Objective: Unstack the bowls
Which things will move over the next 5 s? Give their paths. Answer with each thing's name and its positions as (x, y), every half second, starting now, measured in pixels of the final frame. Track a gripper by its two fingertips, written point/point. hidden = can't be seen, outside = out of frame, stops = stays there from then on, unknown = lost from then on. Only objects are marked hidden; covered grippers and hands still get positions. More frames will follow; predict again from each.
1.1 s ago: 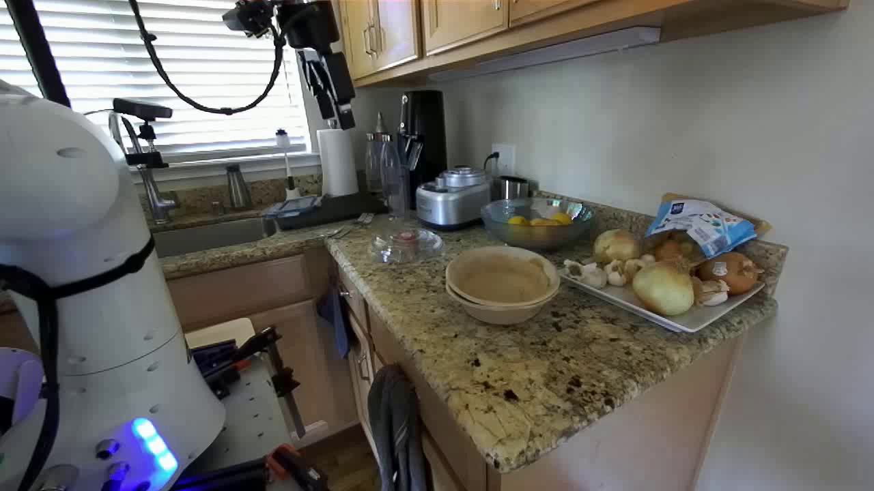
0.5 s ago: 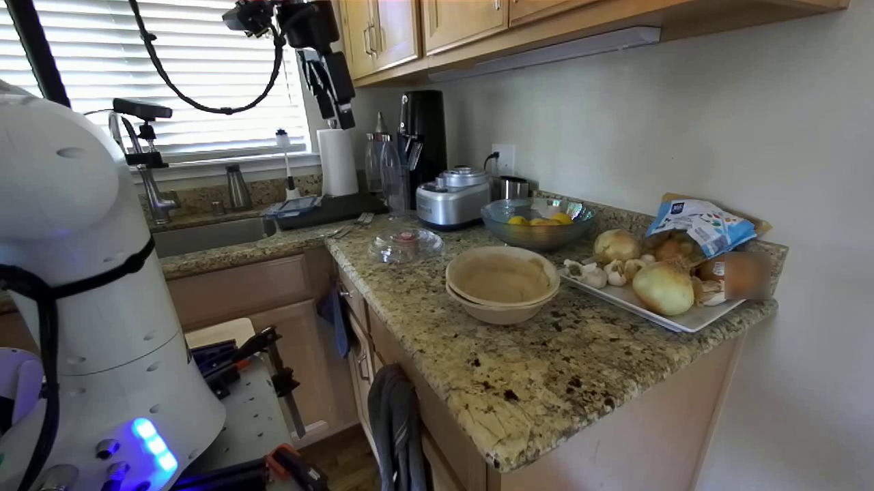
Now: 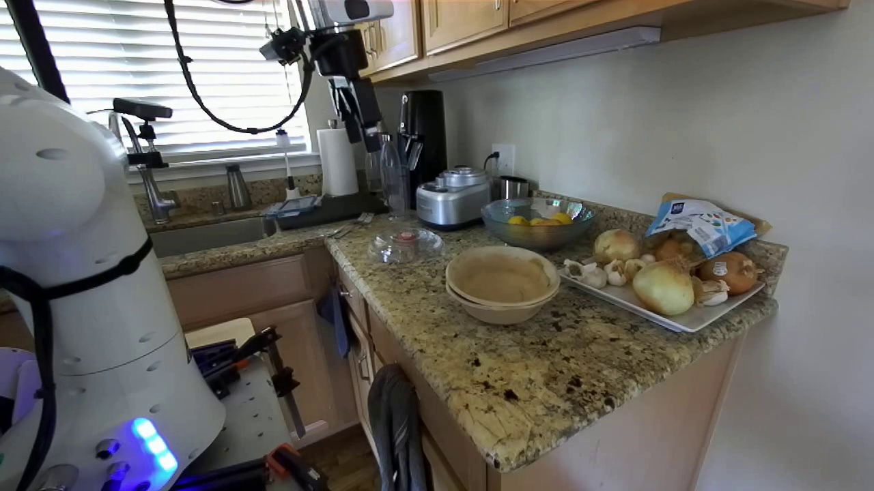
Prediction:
empty beige bowl: (503, 278) (503, 278) (503, 278) (503, 278) (503, 278) (503, 278) (504, 279) (506, 279) (509, 277) (512, 274) (527, 248)
gripper: (376, 150)/(359, 143) (414, 189)/(395, 182) (419, 192)/(399, 185) (434, 204)/(407, 202) (460, 221)/(425, 223) (490, 236)/(454, 243) (493, 247)/(458, 253) (487, 263)/(464, 265) (478, 260)/(472, 261) (480, 252)/(478, 252) (491, 226)/(489, 227)

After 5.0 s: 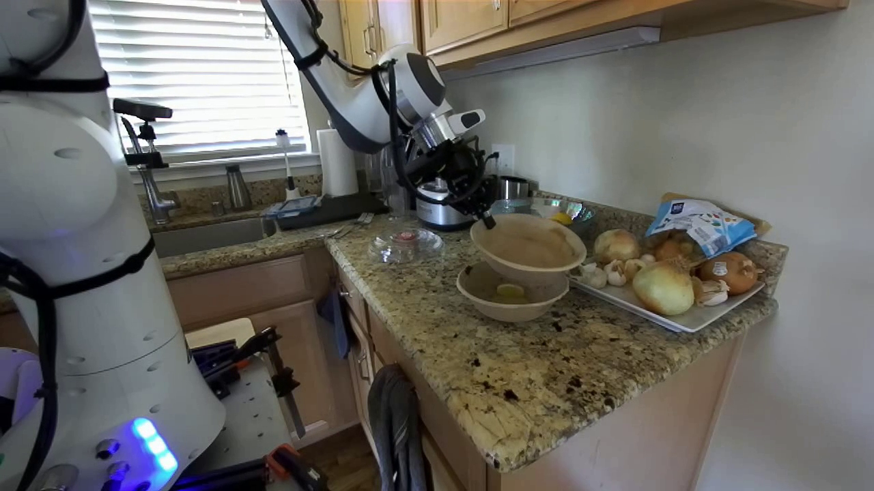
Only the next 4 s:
empty beige bowl: (527, 248) (508, 222) (463, 215) (443, 232) (438, 250) (439, 258) stops
gripper: (491, 226)/(489, 227) (473, 204)/(472, 205) (431, 199)/(430, 200) (404, 219)/(402, 220) (401, 242)/(400, 243) (407, 251)/(405, 252) (419, 247)/(405, 252) (419, 223)/(391, 226) (419, 188)/(390, 189)

